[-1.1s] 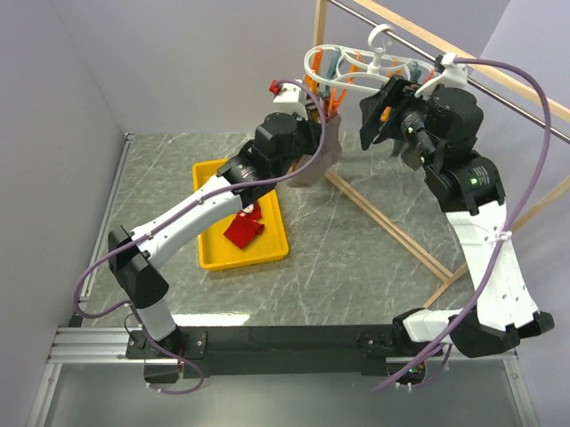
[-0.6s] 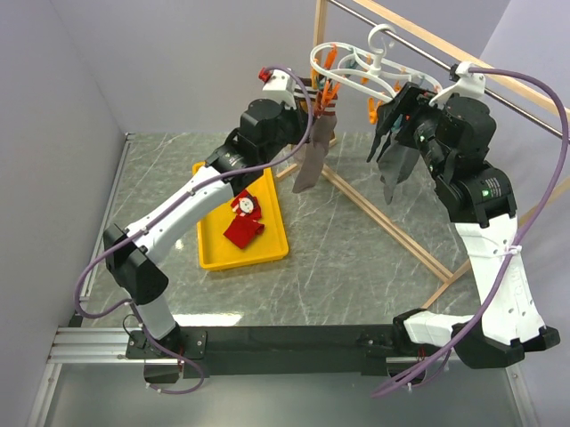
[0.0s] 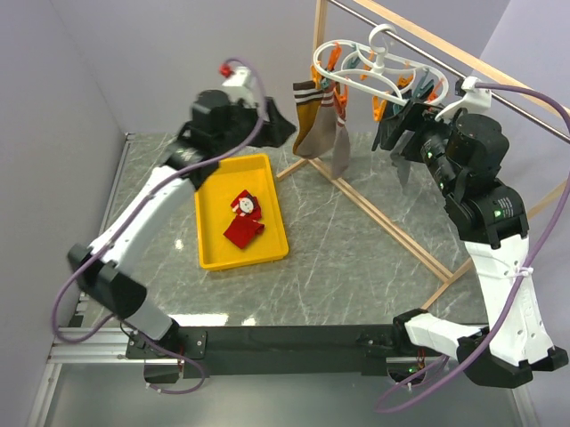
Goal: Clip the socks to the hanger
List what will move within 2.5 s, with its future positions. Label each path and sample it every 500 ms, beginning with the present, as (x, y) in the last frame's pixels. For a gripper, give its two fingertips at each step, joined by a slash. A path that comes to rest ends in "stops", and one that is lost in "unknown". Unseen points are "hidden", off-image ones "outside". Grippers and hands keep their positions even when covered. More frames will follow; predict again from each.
taupe sock with red stripes: (321, 129) (314, 140) (317, 141) (317, 140) (315, 143) (321, 141)
gray sock: (409, 148) (408, 147) (413, 138) (412, 138) (411, 139) (413, 133)
robot's left gripper: (272, 126)/(296, 129) (242, 162)/(266, 163) (184, 154)/(210, 147) (165, 143)/(195, 137) (186, 192)/(211, 191) (177, 211)/(203, 208)
robot's right gripper: (384, 121)/(417, 129) (377, 141)/(410, 144) (366, 199)/(393, 204) (370, 184)/(397, 185) (371, 221)/(397, 218) (369, 234)/(393, 234)

